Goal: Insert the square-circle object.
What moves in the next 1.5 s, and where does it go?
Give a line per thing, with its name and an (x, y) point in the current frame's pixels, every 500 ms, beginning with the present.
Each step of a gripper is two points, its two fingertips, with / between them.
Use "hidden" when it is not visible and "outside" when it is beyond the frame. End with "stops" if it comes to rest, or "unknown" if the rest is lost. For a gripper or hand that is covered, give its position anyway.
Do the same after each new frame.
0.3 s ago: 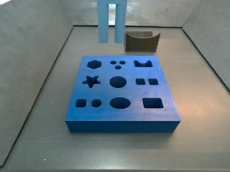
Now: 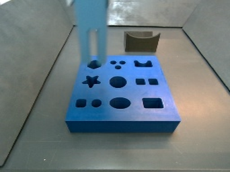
light blue square-circle peg: (92, 24) (71, 60) (83, 70) (83, 71)
robot gripper: (74, 14)/(108, 12) (50, 54)/(90, 54) (62, 65)/(102, 65) (64, 67)/(101, 67)

